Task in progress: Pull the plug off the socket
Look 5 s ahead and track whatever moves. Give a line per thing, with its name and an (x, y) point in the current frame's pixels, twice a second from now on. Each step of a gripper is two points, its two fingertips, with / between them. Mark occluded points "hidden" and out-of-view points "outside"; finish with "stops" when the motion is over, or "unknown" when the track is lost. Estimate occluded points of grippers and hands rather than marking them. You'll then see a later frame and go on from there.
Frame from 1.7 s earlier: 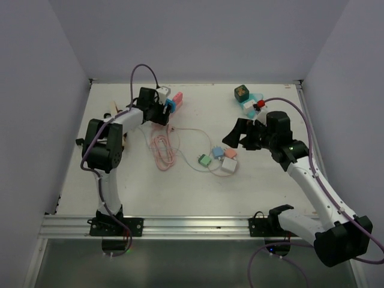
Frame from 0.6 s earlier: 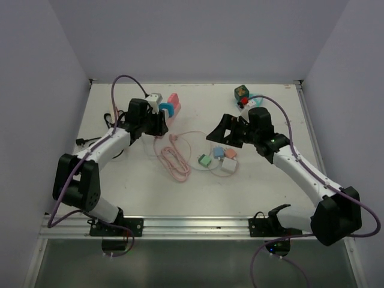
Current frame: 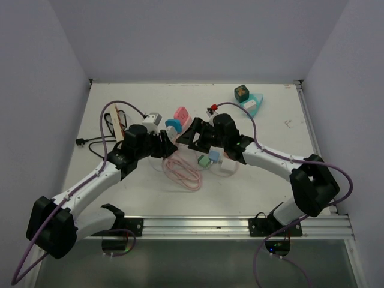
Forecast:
pink power strip: (179, 135) (181, 135) (182, 138) (186, 150) (189, 156) (190, 154) (189, 150) (188, 146) (195, 143) (206, 137) (208, 131)
flat white plug adapter: (171, 133) (172, 134) (173, 138) (177, 150) (180, 158) (181, 156) (181, 152) (181, 148) (178, 146) (174, 147) (175, 153)
flat blue plug adapter: (173, 125) (175, 126) (175, 129) (178, 142) (181, 150) (182, 148) (181, 144) (180, 140) (187, 137) (198, 131) (200, 125)
flat pink plug adapter: (181, 114) (183, 114) (182, 117) (182, 129) (181, 137) (184, 135) (182, 131) (180, 127) (187, 124) (200, 118) (201, 111)
white square charger: (229, 165) (229, 165) (229, 165) (229, 165) (230, 166) (230, 166) (230, 166) (231, 166) (232, 165) (234, 162) (236, 161)
robot's left gripper: (169, 146)/(177, 147) (171, 146)/(179, 147) (172, 149)/(179, 150) (169, 151)/(181, 155) (175, 163)/(185, 165) (184, 162)/(186, 162) (184, 156)/(186, 155) (185, 153)/(187, 152) (182, 151)/(184, 151) (175, 143)/(177, 142) (178, 156)/(180, 155)
robot's right gripper: (177, 141)/(188, 146) (176, 141)/(182, 145) (177, 144)/(181, 145) (184, 157)/(189, 158) (188, 163)/(192, 163) (189, 162)/(193, 163) (186, 163)/(197, 163) (184, 165)/(194, 165) (186, 163)/(190, 163) (204, 159)/(209, 160) (203, 143)/(208, 144)

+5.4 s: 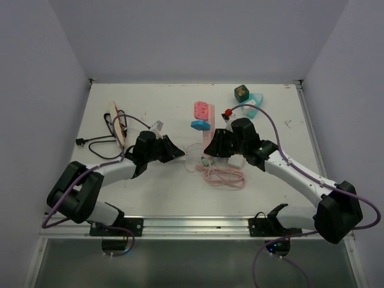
pink power strip: (208, 130) (209, 134) (207, 134) (203, 134) (199, 136) (197, 140) (194, 148) (203, 149) (208, 135) (210, 136) (208, 138)
flat white plug adapter: (179, 155) (179, 156) (174, 144) hidden hidden hidden hidden hidden hidden hidden hidden
flat blue plug adapter: (200, 125) (200, 130) (198, 131) (193, 132) (190, 135) (188, 138) (183, 143) (180, 133) (174, 138) (178, 147) (184, 148)
flat pink plug adapter: (201, 110) (200, 116) (196, 117) (191, 117) (185, 122) (184, 126) (180, 132) (189, 134) (193, 120) (196, 120) (194, 123)
robot's left gripper: (182, 154)/(184, 153) (174, 155)/(184, 153) (165, 148)/(180, 150) (169, 131)/(184, 141) (180, 132)/(193, 142) (186, 146)/(188, 148) (182, 148)/(184, 150) (181, 135)/(183, 137) (174, 142)/(177, 143) (179, 151)/(182, 150) (176, 148)/(188, 145)
robot's right gripper: (205, 151)/(210, 151) (207, 155)/(212, 155) (207, 156)/(212, 155) (206, 155)/(210, 154) (202, 159)/(207, 157) (202, 161)/(206, 160) (199, 162)/(204, 160) (214, 159)/(220, 159) (211, 150)/(216, 149) (212, 153)/(217, 152) (211, 157)/(216, 156)

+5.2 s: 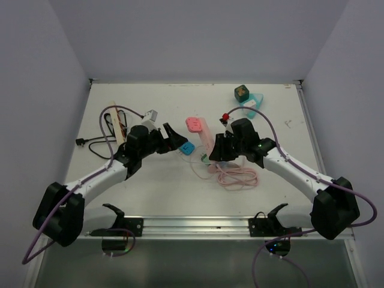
pink power strip: (208, 139) (201, 144) (198, 144) (199, 143) (209, 144) (205, 139) (196, 140) (170, 141) (153, 149) (146, 152) (146, 152)
flat pink plug adapter: (193, 124) (186, 131) (183, 131) (179, 130) (172, 132) (179, 145) (180, 152) (174, 162) stops
small green charger: (206, 159) hidden hidden hidden (206, 159) (206, 159) hidden (203, 154) stops
small light blue charger: (221, 163) hidden hidden hidden (222, 164) (221, 164) (218, 164) (213, 163) (211, 165) stops
robot's left gripper: (174, 143)/(186, 139) (171, 134)/(184, 129) (180, 132)/(182, 131) (176, 131)/(178, 130) (165, 129)/(167, 128) (177, 145)/(180, 143) (170, 142)/(183, 135) (129, 129)/(148, 122) (111, 135)/(133, 129) (113, 140)/(136, 136) (114, 142)/(137, 139)
robot's right gripper: (210, 158)/(215, 157) (204, 163)/(209, 162) (202, 163)/(207, 162) (202, 162)/(207, 160) (215, 162)/(221, 161) (207, 155)/(212, 155) (202, 158)/(207, 157) (179, 157)/(183, 156) (143, 161)/(152, 158) (165, 132)/(183, 126) (245, 94)/(262, 104)

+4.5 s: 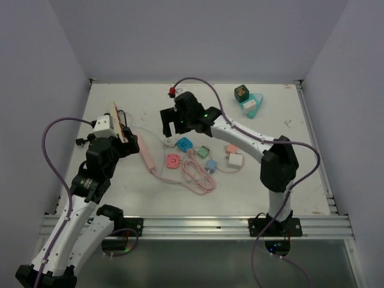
teal triangular socket: (251, 104) (251, 104) (251, 104) (250, 103) (246, 103) (238, 106) (228, 112) (216, 119) (214, 135) (216, 144) (222, 146)
white cube adapter: (250, 106) (250, 106) (250, 106) (249, 106) (244, 105) (231, 108) (217, 115) (205, 128) (203, 145) (205, 154) hidden
dark green cube adapter: (241, 93) (241, 93) (241, 93) (240, 92) (236, 92) (227, 94) (219, 100) (202, 109) (197, 126) (199, 137) hidden
robot's left gripper: (113, 140)/(136, 136) (114, 142)/(137, 139) (114, 142)/(137, 140) (114, 143)/(136, 141) (114, 143)/(137, 141) (114, 143)/(137, 141) (120, 143)/(141, 142) (144, 141)/(162, 140) (182, 143)/(198, 152) (204, 148)/(215, 161) (209, 156)/(212, 161)
robot's right gripper: (165, 132)/(183, 126) (245, 94)/(262, 103) (249, 100)/(260, 114) (254, 94)/(262, 107) (246, 97)/(252, 106) (241, 104)/(244, 108) (226, 113)/(230, 116) (216, 115)/(221, 116) (213, 136)/(218, 136) (215, 143)/(220, 143) (216, 145)/(221, 144)

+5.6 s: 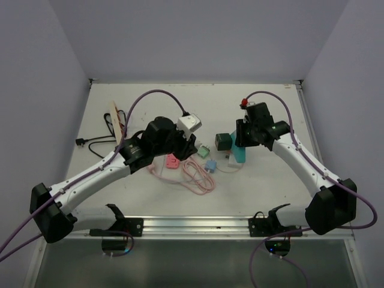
teal triangular socket: (238, 146) (226, 141) (218, 142) (214, 146) (210, 148) (205, 149) (202, 148) (200, 145) (197, 142) (194, 142) (195, 138)
white cube adapter: (192, 146) (185, 179) (186, 181) stops
dark green cube adapter: (223, 142) (209, 137) (200, 139) (196, 144) (191, 145) (187, 146) (184, 146) (182, 145) (179, 144) (176, 143) (178, 139)
robot's left gripper: (193, 146)/(197, 150) (183, 167)/(188, 171) (180, 146)/(195, 158) (186, 136)/(201, 150) (190, 141)/(199, 150) (180, 143)/(189, 151) (181, 145)/(190, 151) (178, 143)/(187, 149) (176, 141)/(186, 146) (172, 139)/(182, 144) (174, 135)/(184, 141)
robot's right gripper: (236, 143)/(243, 142) (225, 137)/(230, 136) (220, 141)/(225, 140) (216, 146)/(220, 144) (215, 146)/(219, 144) (209, 145)/(214, 144) (205, 145)/(211, 144) (206, 142)/(212, 142) (204, 139)/(209, 138) (199, 139)/(208, 137) (201, 136)/(213, 135)

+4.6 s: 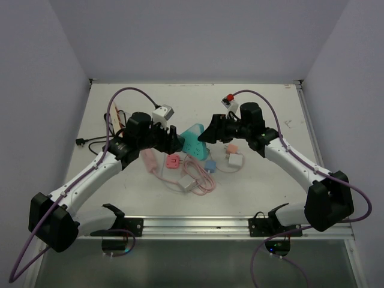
teal triangular socket: (194, 142) (196, 138) (199, 135) (205, 136) (217, 138) (238, 138) (253, 132) (251, 128) (250, 132) stops
dark green cube adapter: (176, 143) (178, 138) (180, 136) (184, 137) (183, 140) (177, 152) (176, 167) (175, 170) stops
robot's left gripper: (172, 139)/(182, 144) (175, 134)/(185, 140) (177, 133)/(187, 138) (183, 135)/(194, 141) (177, 132)/(187, 138) (172, 158)/(183, 162) (171, 163)/(183, 165) (156, 148)/(175, 150) (123, 137)/(146, 134) (87, 130)/(114, 124) (22, 137)/(54, 124)
robot's right gripper: (199, 138)/(209, 137) (203, 135)/(215, 134) (202, 136)/(215, 135) (198, 143)/(204, 143) (214, 146)/(220, 145) (239, 138)/(245, 139) (249, 132)/(253, 135) (244, 127)/(250, 131) (246, 132)/(260, 142) (277, 105)/(297, 116) (311, 92)/(341, 104)

